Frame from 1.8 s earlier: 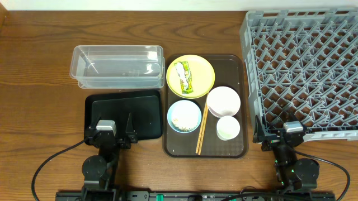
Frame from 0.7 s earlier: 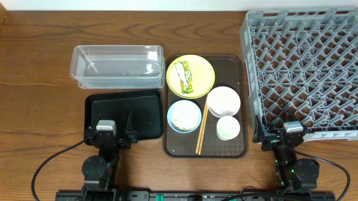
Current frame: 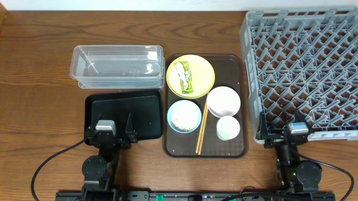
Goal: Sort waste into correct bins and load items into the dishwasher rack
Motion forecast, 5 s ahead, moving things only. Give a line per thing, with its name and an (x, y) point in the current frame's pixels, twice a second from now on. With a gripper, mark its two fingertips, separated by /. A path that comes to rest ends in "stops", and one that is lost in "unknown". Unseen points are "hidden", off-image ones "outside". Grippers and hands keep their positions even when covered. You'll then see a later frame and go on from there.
green snack wrapper: (185, 77) (185, 77) (185, 77) (185, 77) hidden hidden (190, 59) (144, 43) hidden hidden (118, 66)
twisted white tissue: (181, 74) (181, 74) (181, 74) (181, 74) hidden hidden (198, 68) (157, 49) (138, 66) (136, 72) (135, 73)
robot's left gripper: (101, 113)/(130, 114) (99, 108)/(129, 109) (102, 105)/(131, 105) (136, 65)/(162, 68) (174, 70)/(197, 77) (178, 81)/(195, 86) (186, 80)/(187, 80) (148, 57)/(149, 57) (119, 63)/(130, 61) (139, 70)/(153, 70) (191, 111)/(202, 116)
robot's right gripper: (262, 113)/(294, 110) (275, 109)/(309, 111) (273, 96)/(306, 97) (271, 96)/(304, 96) stops

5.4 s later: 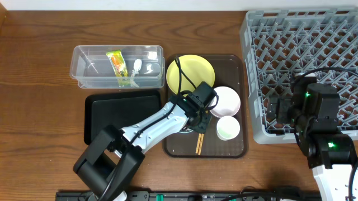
light blue bowl: (184, 116) (184, 116) (184, 116) (172, 113) (161, 110) (150, 113) (143, 114) (138, 114) (137, 113) (152, 113) (171, 114)
white rice: hidden hidden hidden hidden (155, 111) hidden (130, 126) (130, 125) stops
robot's left gripper: (197, 121)/(205, 125) (200, 123)/(206, 126) (199, 122)/(203, 124) (199, 123)/(199, 123) (186, 116)/(187, 116) (159, 110)/(160, 110) (141, 104)/(141, 103) (131, 100)/(131, 100) (130, 99)/(130, 99) (165, 97)/(165, 97) (199, 115)/(200, 115)

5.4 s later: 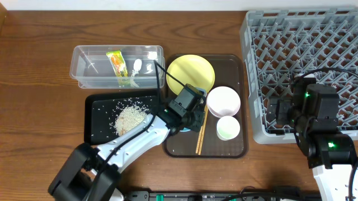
white cup: (228, 128) (227, 130) (219, 123) (207, 95) (208, 76) (215, 85) (217, 85) (254, 86) (303, 97) (303, 107) hidden
robot's left gripper: (196, 115)/(205, 118) (213, 112)/(222, 117) (220, 130)/(221, 130) (189, 80)/(190, 80) (203, 84)/(203, 84) (209, 91)/(209, 91) (202, 93)/(208, 91) (159, 92)/(174, 93) (132, 94)/(150, 93) (131, 94)/(150, 93) (124, 101)/(149, 100)
robot's right gripper: (270, 98)/(303, 98) (270, 98)/(303, 98) (270, 98)/(303, 98) (252, 95)/(279, 91) (222, 94)/(228, 79) (218, 97)/(219, 83) (217, 92)/(221, 83) (260, 83)/(273, 83) (303, 97)/(320, 103) (299, 103)/(315, 109) (297, 81)/(317, 88)

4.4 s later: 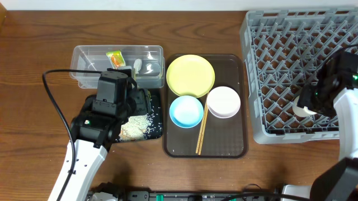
pale pink bowl: (223, 102) (223, 102) (223, 102) (223, 102) (226, 94) (241, 68) (267, 31) (288, 19) (287, 20) (275, 29) hidden
robot's left gripper: (131, 94)/(150, 93) (126, 99)/(151, 98) (123, 102)/(147, 100) stops
robot's right gripper: (301, 102)/(318, 108) (296, 94)/(318, 103) (269, 79)/(273, 80) (239, 92)/(243, 92) (238, 99)/(238, 99) (260, 66)/(260, 66) (300, 18)/(300, 18) (305, 14)/(305, 14) (293, 23)/(293, 23) (283, 35)/(283, 35) (265, 54)/(277, 52)

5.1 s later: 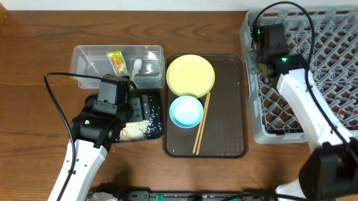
light blue bowl: (186, 112) (186, 112) (189, 110) (219, 84) (288, 22) (310, 15) (314, 21) (314, 22) (308, 27) (296, 37) (290, 40)
robot's left gripper: (122, 103)/(147, 101) (100, 117)/(124, 107) stops
robot's right gripper: (255, 58)/(266, 56) (203, 97)/(211, 95) (202, 107)/(202, 107) (228, 78)/(228, 78) (324, 11)/(324, 11) (326, 11)/(326, 11) (323, 18)/(323, 18) (321, 24)/(321, 24) (313, 33)/(313, 33) (296, 47)/(307, 46) (229, 56)/(240, 54)

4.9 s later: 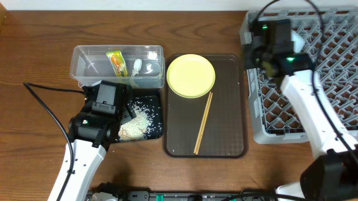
yellow plate: (191, 76) (191, 76) (192, 75) (222, 68) (291, 57) (294, 70) (284, 76) stops
wooden chopstick: (202, 123) (202, 123) (202, 123) (202, 123) (202, 123) (202, 123) (202, 123) (202, 123) (202, 123) (208, 121) (213, 119)
wooden chopstick: (204, 124) (204, 124) (204, 124) (204, 124) (204, 124) (204, 124) (204, 124) (204, 124) (204, 124) (211, 122) (218, 121)
robot's right gripper: (241, 51)/(252, 50) (213, 76)/(221, 76) (214, 77)/(214, 77) (243, 53)/(243, 53) (328, 52)/(328, 52) (331, 62)/(331, 62) (296, 62)/(313, 62) (257, 64)/(274, 65) (210, 108)/(221, 108) (203, 119)/(212, 119) (211, 115)/(211, 115)

